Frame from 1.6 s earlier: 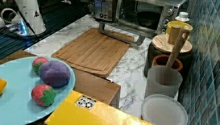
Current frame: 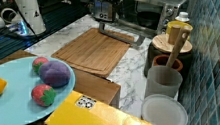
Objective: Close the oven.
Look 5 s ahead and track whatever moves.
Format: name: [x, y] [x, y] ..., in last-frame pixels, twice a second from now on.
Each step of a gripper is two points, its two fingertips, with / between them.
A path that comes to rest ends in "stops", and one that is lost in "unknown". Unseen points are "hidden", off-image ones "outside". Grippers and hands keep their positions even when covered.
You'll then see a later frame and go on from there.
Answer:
toaster oven door: [128, 31] [128, 31] [128, 31] [128, 31] [128, 31] [128, 31] [128, 30] [129, 29] [130, 23] [134, 17] [137, 15]
robot gripper: [123, 18]/[120, 16] [122, 24]/[118, 23] [120, 31]/[116, 29] [120, 34]/[116, 32] [121, 35]/[116, 33] [122, 35]/[117, 33] [122, 33]/[118, 31] [122, 29]/[119, 28] [124, 21]/[122, 20] [130, 12]/[127, 11] outside

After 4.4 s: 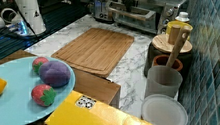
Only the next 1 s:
toaster oven door: [133, 18] [136, 16] [139, 14]

